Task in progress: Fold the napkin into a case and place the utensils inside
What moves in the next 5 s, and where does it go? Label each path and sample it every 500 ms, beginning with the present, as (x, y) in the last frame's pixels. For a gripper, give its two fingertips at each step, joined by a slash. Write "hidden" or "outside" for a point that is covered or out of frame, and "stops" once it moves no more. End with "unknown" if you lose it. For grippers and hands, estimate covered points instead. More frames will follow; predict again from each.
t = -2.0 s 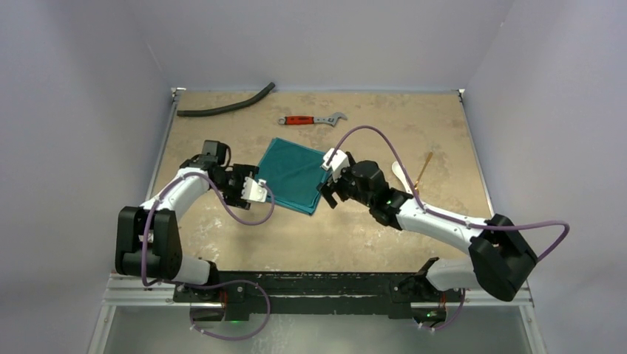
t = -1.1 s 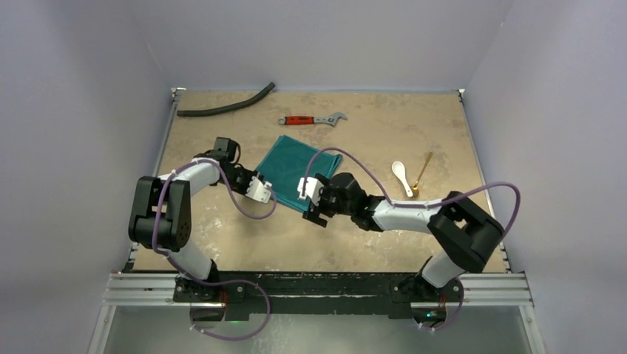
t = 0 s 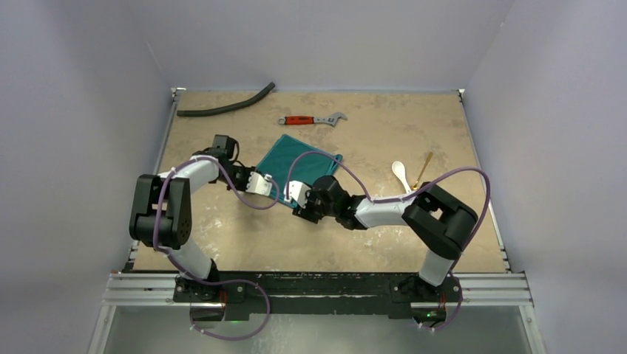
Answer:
teal cloth napkin: (296, 172) (296, 172) (286, 176) (279, 178) (276, 179) (275, 179) (276, 177) (276, 176) (272, 189) (261, 210) (256, 218)
robot's left gripper: (252, 181)/(250, 187) (251, 182)/(250, 183) (243, 188)/(242, 190) (238, 200)/(238, 201) (232, 202)/(232, 203) (232, 200)/(232, 201) (232, 199)/(232, 200) (233, 196)/(233, 197) (230, 192)/(230, 193) (222, 193)/(222, 195) (230, 179)/(230, 180)
robot's right gripper: (301, 212)/(304, 198) (301, 212)/(306, 201) (297, 217)/(303, 202) (294, 216)/(298, 196) (290, 215)/(293, 197) (289, 216)/(292, 203) (289, 214)/(290, 209) (293, 204)/(293, 204) (291, 198)/(291, 198) (289, 226)/(289, 226) (293, 201)/(293, 201)

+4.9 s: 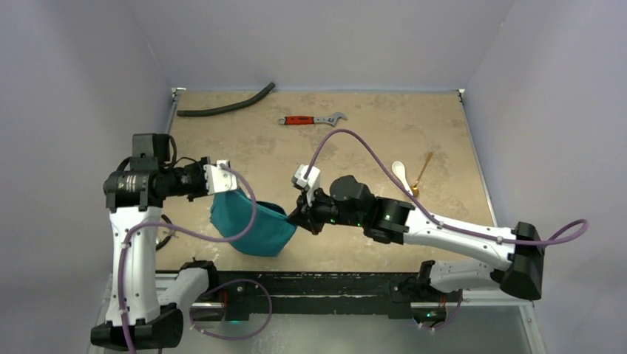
teal cloth napkin: (251, 223) (271, 205) (272, 193) (273, 193) (273, 194) (275, 191) stops
robot's left gripper: (224, 178)/(224, 179) (250, 168)/(250, 169) (252, 130)/(265, 143) (263, 141)/(272, 153) (259, 145)/(267, 157) (246, 139)/(255, 150) (233, 129)/(246, 139) (274, 135)/(283, 145) (298, 145)/(304, 156) (311, 153)/(315, 163) (313, 160)/(314, 164)
robot's right gripper: (288, 217)/(288, 217) (302, 179)/(302, 179) (307, 166)/(308, 166) (314, 158)/(316, 157) (296, 172)/(296, 172) (306, 170)/(306, 170) (306, 168)/(306, 168) (309, 158)/(315, 158) (327, 173)/(327, 173) (316, 192)/(316, 192) (313, 196)/(313, 196)

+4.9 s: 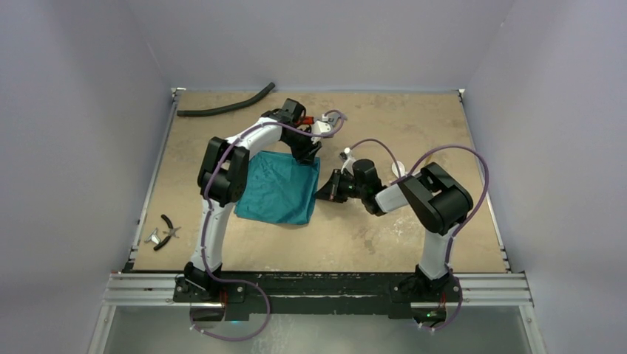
robot's left gripper: (313, 159)/(314, 165) (314, 161)/(314, 162) (314, 157)/(315, 158) (315, 157)/(316, 158) (315, 156)/(316, 159) (311, 150)/(314, 158) (302, 137)/(313, 154) (310, 155)/(316, 164) stops
robot's right gripper: (314, 195)/(314, 195) (312, 199)/(312, 199) (313, 201)/(313, 201) (317, 190)/(319, 190) (308, 201)/(308, 201) (312, 208)/(312, 208) (313, 207)/(313, 207) (313, 206)/(313, 206) (312, 211)/(314, 211) (311, 210)/(312, 210) (307, 207)/(307, 207)

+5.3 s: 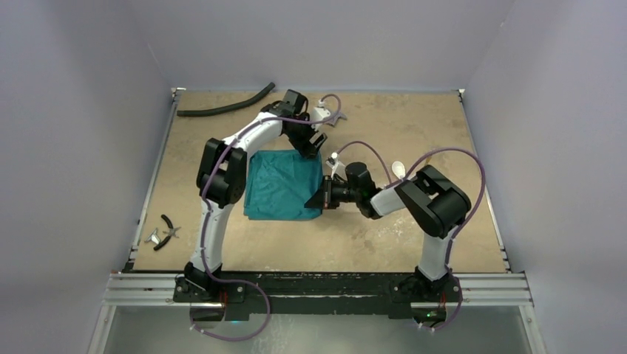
robot's left gripper: (305, 144)/(316, 158) (260, 113)/(280, 127) (242, 131)/(263, 143) (242, 143)/(261, 153) (240, 142)/(257, 153) (232, 136)/(250, 147) (236, 144)/(253, 154) (237, 144)/(251, 152) (236, 139)/(250, 145) (237, 140)/(255, 146) (237, 145)/(257, 153)
robot's right gripper: (304, 205)/(304, 205) (292, 172)/(292, 172) (298, 153)/(298, 153) (303, 156)/(303, 156) (304, 158)/(304, 158) stops

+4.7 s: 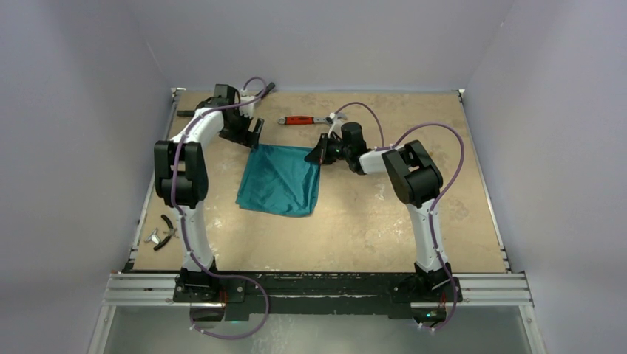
robot's left gripper: (238, 141)/(258, 148) (235, 139)/(256, 149) (231, 128)/(250, 145) (238, 166)/(244, 193) (243, 184)/(242, 209) (246, 190)/(245, 205) (245, 194)/(245, 197) (245, 192)/(244, 193) (248, 185)/(247, 191) (271, 151)/(273, 156) (285, 154)/(286, 159)
robot's right gripper: (307, 159)/(307, 159) (303, 156)/(307, 156) (300, 163)/(322, 144) (326, 186)/(341, 160) (319, 215)/(322, 188) (308, 224)/(307, 198) (301, 219)/(303, 197) (299, 213)/(302, 196) (296, 210)/(298, 198) (295, 208)/(296, 203) (292, 208)/(293, 205)

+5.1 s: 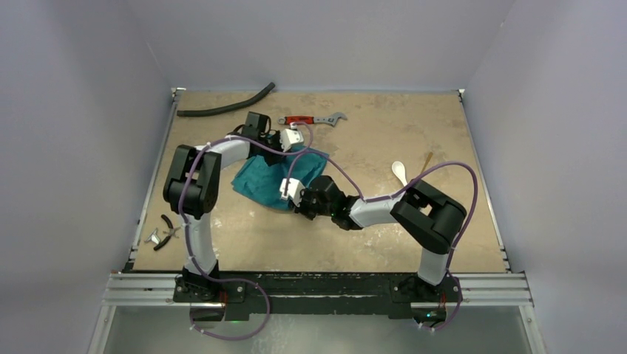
robot's left gripper: (285, 156)/(286, 160) (287, 155)/(288, 157) (287, 155)/(287, 157) (287, 157)/(287, 159) (286, 158)/(286, 160) (286, 159)/(286, 160) (286, 159)/(286, 160) (287, 160)/(287, 161) (281, 157)/(282, 164) (285, 163)/(289, 179) (283, 157)/(290, 171)
robot's right gripper: (292, 207)/(292, 205) (292, 196)/(292, 196) (293, 191)/(293, 191) (301, 187)/(301, 187) (306, 182)/(306, 182) (313, 178)/(313, 178) (315, 168)/(315, 168) (316, 160)/(316, 160) stops

